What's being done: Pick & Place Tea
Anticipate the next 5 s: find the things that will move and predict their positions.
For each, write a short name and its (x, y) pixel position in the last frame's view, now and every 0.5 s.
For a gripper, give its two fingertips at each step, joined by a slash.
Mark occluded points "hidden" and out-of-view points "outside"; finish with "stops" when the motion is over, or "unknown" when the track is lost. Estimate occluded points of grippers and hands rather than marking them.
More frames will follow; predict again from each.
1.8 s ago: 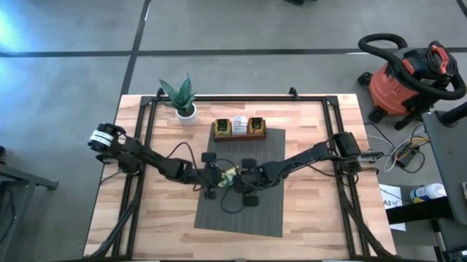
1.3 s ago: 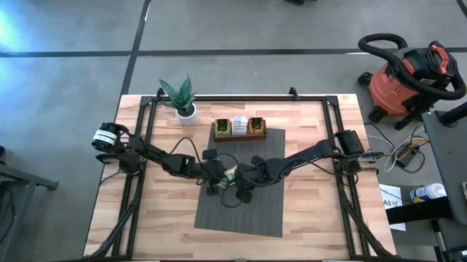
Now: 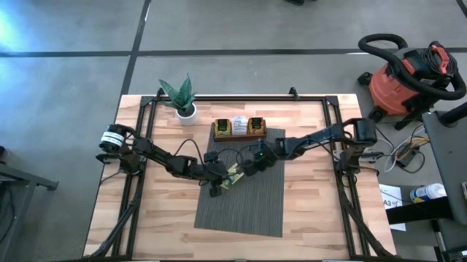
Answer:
yellow-green tea packet: (233, 173) (233, 173) (233, 172) (230, 158) (223, 124) stops
robot's left gripper: (226, 174)/(227, 179) (227, 174)/(227, 179) (228, 174)/(228, 179) (216, 159)/(219, 163) (207, 151)/(210, 154) (206, 153)/(209, 155) (206, 153)/(209, 155) (206, 155)/(209, 157) (208, 168)/(210, 172) (214, 181)/(217, 184) (214, 180)/(217, 182)
robot's right gripper: (244, 172)/(247, 171) (241, 173)/(246, 171) (238, 172)/(240, 171) (235, 160)/(235, 160) (228, 127)/(228, 127) (226, 130)/(226, 130) (223, 132)/(223, 132) (223, 136)/(222, 131) (228, 147)/(228, 143) (228, 178)/(229, 175) (230, 184)/(231, 182)

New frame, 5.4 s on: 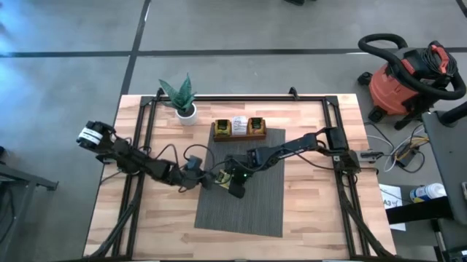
yellow-green tea packet: (224, 180) (223, 180) (223, 179) (218, 172) (220, 143) (225, 127) (225, 127) (224, 126) stops
robot's left gripper: (213, 174)/(216, 175) (216, 173)/(220, 174) (227, 179)/(230, 181) (219, 175)/(220, 175) (223, 140)/(223, 140) (227, 133)/(227, 133) (222, 134)/(222, 134) (222, 130)/(222, 130) (221, 124)/(222, 129) (222, 119)/(224, 124) (201, 140)/(201, 145)
robot's right gripper: (232, 185)/(233, 183) (230, 185)/(230, 183) (229, 185)/(230, 183) (231, 183)/(231, 181) (248, 153)/(248, 152) (251, 151)/(252, 151) (251, 150)/(251, 149) (251, 150)/(251, 149) (250, 150)/(251, 149) (257, 149)/(258, 148) (289, 148)/(290, 147)

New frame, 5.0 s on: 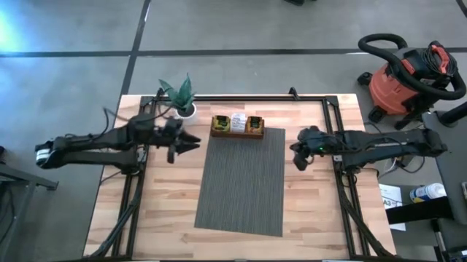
robot's left gripper: (201, 140)/(201, 145) (189, 148)/(188, 151) (188, 149)/(187, 153) stops
robot's right gripper: (289, 148)/(290, 147) (296, 147)/(296, 146) (289, 139)/(290, 138) (289, 139)/(290, 138) (289, 139)/(290, 138) (289, 139)/(290, 138) (289, 139)/(290, 138) (290, 140)/(291, 139) (299, 156)/(299, 155) (297, 159)/(297, 158) (296, 162)/(296, 161)

